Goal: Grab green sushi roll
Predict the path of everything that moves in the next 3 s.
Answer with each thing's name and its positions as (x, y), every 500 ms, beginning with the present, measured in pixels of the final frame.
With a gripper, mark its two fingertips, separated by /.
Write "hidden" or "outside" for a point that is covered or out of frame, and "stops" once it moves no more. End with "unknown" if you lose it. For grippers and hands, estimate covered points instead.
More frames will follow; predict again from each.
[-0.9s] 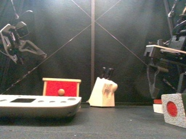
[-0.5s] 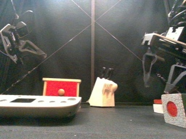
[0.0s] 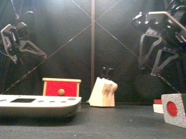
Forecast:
green sushi roll: (181, 110) (181, 110) (181, 110) (181, 110) (177, 104) (174, 97) (171, 94)
right gripper: (142, 69)/(153, 75) (161, 60)/(165, 61) outside outside outside outside outside

